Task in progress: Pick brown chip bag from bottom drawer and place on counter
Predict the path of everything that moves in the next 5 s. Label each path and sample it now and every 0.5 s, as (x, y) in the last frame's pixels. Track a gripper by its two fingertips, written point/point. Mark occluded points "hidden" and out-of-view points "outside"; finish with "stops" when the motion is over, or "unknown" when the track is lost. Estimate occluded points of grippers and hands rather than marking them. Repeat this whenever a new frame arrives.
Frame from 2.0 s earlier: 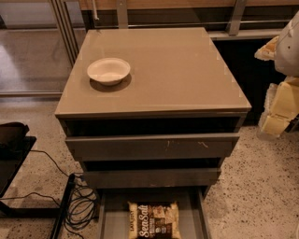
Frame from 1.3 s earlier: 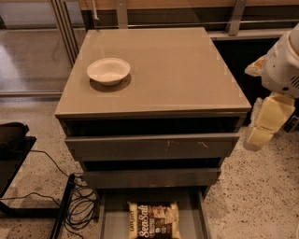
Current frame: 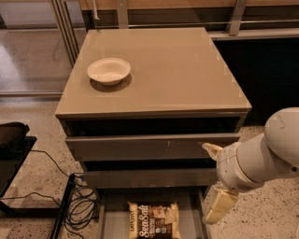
robot gripper: (202, 145)/(206, 221) (195, 156)/(197, 227) (186, 176)/(185, 237) (184, 188)/(180, 237) (184, 192)/(177, 237) (182, 191)/(174, 237) (178, 188)/(168, 237) (178, 189)/(169, 237) (174, 193)/(170, 237) (169, 198)/(169, 237) (166, 204)/(168, 237)

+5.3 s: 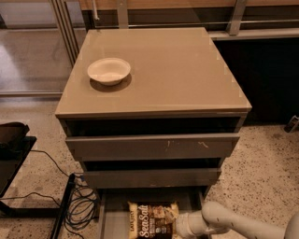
robot gripper: (164, 208)/(166, 237) (164, 216)/(162, 237) (163, 219)/(160, 237) (163, 217)/(159, 237) (165, 210)/(159, 237) (165, 208)/(160, 237) (164, 203)/(161, 237) (166, 200)/(160, 237) (167, 201)/(159, 237) (166, 204)/(159, 235) (165, 208)/(159, 232)

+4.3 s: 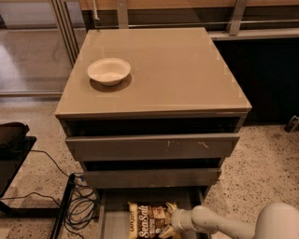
brown chip bag: (154, 222) (154, 222) (153, 223) (153, 223) (156, 221) (160, 218) (166, 209) (172, 197) (176, 191) (181, 186) (192, 169)
robot gripper: (167, 203)/(159, 236) (166, 207)/(159, 233) (165, 210)/(159, 230) (165, 213)/(160, 228) (169, 210)/(164, 225) (173, 208)/(168, 223) (179, 199)/(174, 215) (188, 184)/(183, 201) (193, 179)/(188, 196) (199, 174)/(194, 192) (211, 157)/(207, 178)

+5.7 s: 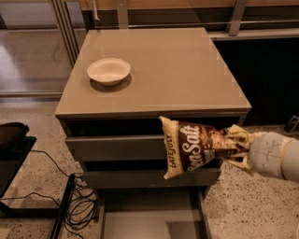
brown chip bag: (206, 147) (208, 125) (207, 108) (201, 88) (190, 58) (181, 47) (176, 44) (174, 56) (171, 67) stops
robot gripper: (227, 135)/(223, 158) (233, 113)/(227, 138) (233, 95)/(225, 121) (228, 76)/(217, 100) (216, 45)/(204, 70) (211, 37)/(196, 58) (208, 37)/(192, 56) (203, 50)/(188, 66) (198, 63)/(183, 76) (197, 64)/(182, 78) (197, 65)/(182, 78)

